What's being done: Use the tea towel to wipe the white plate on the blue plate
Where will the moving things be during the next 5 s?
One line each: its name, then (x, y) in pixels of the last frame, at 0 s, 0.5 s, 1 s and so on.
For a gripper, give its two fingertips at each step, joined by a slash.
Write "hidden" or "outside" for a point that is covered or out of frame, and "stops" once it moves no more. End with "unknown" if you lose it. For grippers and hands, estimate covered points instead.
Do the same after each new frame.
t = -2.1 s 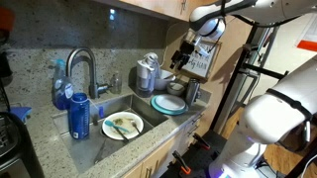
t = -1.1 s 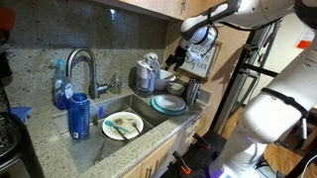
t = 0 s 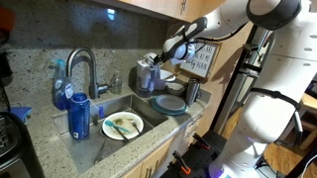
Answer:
white tea towel: (153, 63) (153, 63) (153, 63) (153, 63) (154, 63) (157, 64) (163, 74) (168, 85) (171, 93) (171, 99) (172, 103)
gripper: (163, 62)/(155, 64) (157, 57)/(148, 59) (157, 62)/(152, 63) (157, 61)/(155, 61) (155, 60)/(154, 60) (159, 57)/(158, 57) (162, 59)/(161, 59) (169, 65)/(168, 65) (175, 76)/(174, 77) (175, 87)/(174, 87) (174, 96)/(172, 96)

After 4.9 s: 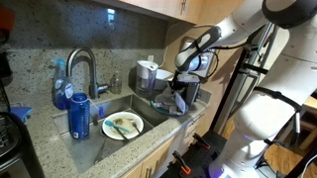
white tea towel: (171, 102) (174, 106) (178, 105) (173, 101) (170, 101) (172, 102) (175, 101) (175, 100) (173, 99) (172, 98) (172, 94)
gripper: (174, 94)/(173, 94) (175, 100)/(173, 100) (182, 100)/(181, 100) (175, 92)/(174, 92) (162, 96)/(161, 95) (168, 100)/(166, 100) (176, 100)/(175, 100) (177, 95)/(175, 96) (172, 94)/(170, 94) (170, 94)/(169, 94) (172, 85)/(171, 85)

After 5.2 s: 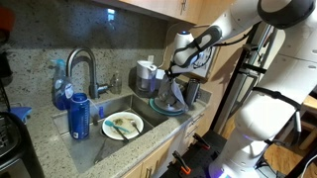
white tea towel: (171, 92) (169, 87) (167, 81) (164, 76) (161, 73) (158, 71) (156, 70) stops
gripper: (172, 80)/(171, 81) (171, 70)/(170, 71) (170, 62)/(168, 63) (164, 57)/(162, 58) (155, 54)/(154, 54) (150, 52)/(149, 53) (148, 54)/(146, 54) (150, 55)/(145, 56) (153, 55)/(142, 57) (152, 56)/(141, 57) (156, 57)/(144, 59)

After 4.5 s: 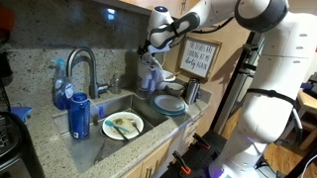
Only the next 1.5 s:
gripper: (152, 56)/(141, 57) (155, 57)/(144, 58) (157, 61)/(146, 62) (157, 66)/(146, 66)

